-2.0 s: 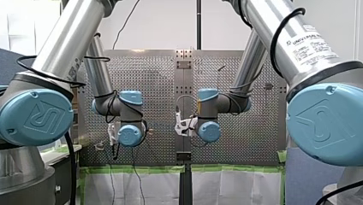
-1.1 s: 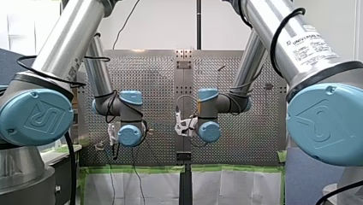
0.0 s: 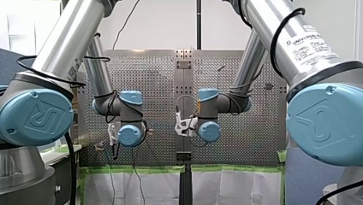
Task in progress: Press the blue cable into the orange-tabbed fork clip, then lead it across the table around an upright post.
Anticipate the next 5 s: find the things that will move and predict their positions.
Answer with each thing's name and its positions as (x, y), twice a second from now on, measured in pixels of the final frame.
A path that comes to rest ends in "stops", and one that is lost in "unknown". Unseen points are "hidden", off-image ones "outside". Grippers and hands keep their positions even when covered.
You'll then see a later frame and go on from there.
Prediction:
robot's left gripper: (143, 125) (143, 125) (143, 125) (143, 125) (143, 125) (143, 125) (142, 128) (142, 128) (142, 128) (140, 128) (135, 118)
robot's right gripper: (195, 121) (195, 121) (195, 121) (195, 121) (195, 121) (195, 121) (195, 121) (194, 122) (194, 136) (194, 131) (190, 110)

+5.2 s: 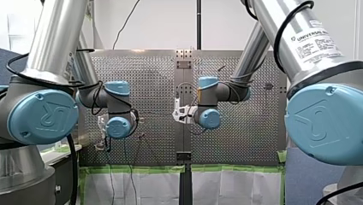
blue cable: (133, 156) (131, 159) (131, 163) (131, 166) stops
robot's left gripper: (134, 114) (129, 120) (127, 130) (132, 136) (135, 146) (135, 144) (132, 142) (131, 141) stops
robot's right gripper: (189, 111) (189, 124) (187, 134) (190, 137) (194, 142) (193, 140) (191, 139) (190, 138) (189, 142) stops

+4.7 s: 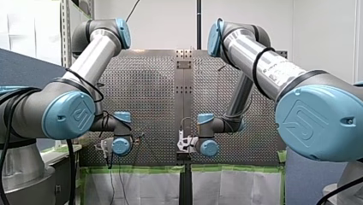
robot's right gripper: (191, 141) (192, 147) (194, 147) (198, 147) (200, 150) (203, 147) (206, 143) stops

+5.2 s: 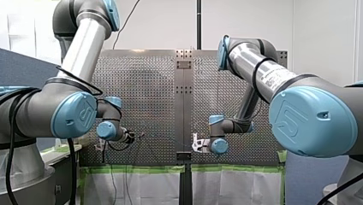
robot's left gripper: (133, 137) (132, 138) (131, 138) (131, 137) (131, 137) (135, 136) (144, 130) (148, 136) stops

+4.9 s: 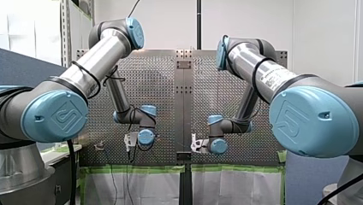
blue cable: (135, 164) (135, 164) (135, 164) (136, 160) (137, 157) (138, 152) (139, 147) (140, 143) (141, 140) (143, 134) (146, 128)
robot's left gripper: (149, 137) (148, 136) (149, 135) (150, 135) (155, 123) (159, 110) (162, 95) (161, 77) (161, 69) (166, 59) (172, 55)
robot's right gripper: (205, 145) (205, 145) (205, 145) (206, 142) (205, 130) (202, 117) (200, 101) (200, 81) (203, 59) (214, 45) (232, 45)

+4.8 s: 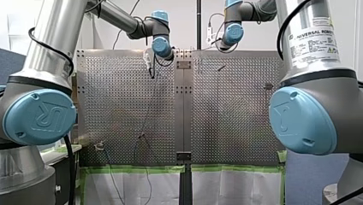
blue cable: (145, 130) (149, 125) (151, 126) (152, 128) (153, 131) (155, 133) (157, 132) (160, 129) (164, 123) (170, 117) (176, 113)
robot's left gripper: (170, 55) (177, 56) (189, 58) (197, 53) (204, 61) (205, 70) (205, 79) (205, 80) (203, 80) (202, 80) (200, 81)
robot's right gripper: (224, 45) (238, 46) (243, 49) (248, 53) (254, 56) (257, 66) (259, 76) (257, 93) (257, 115) (262, 129) (272, 142)

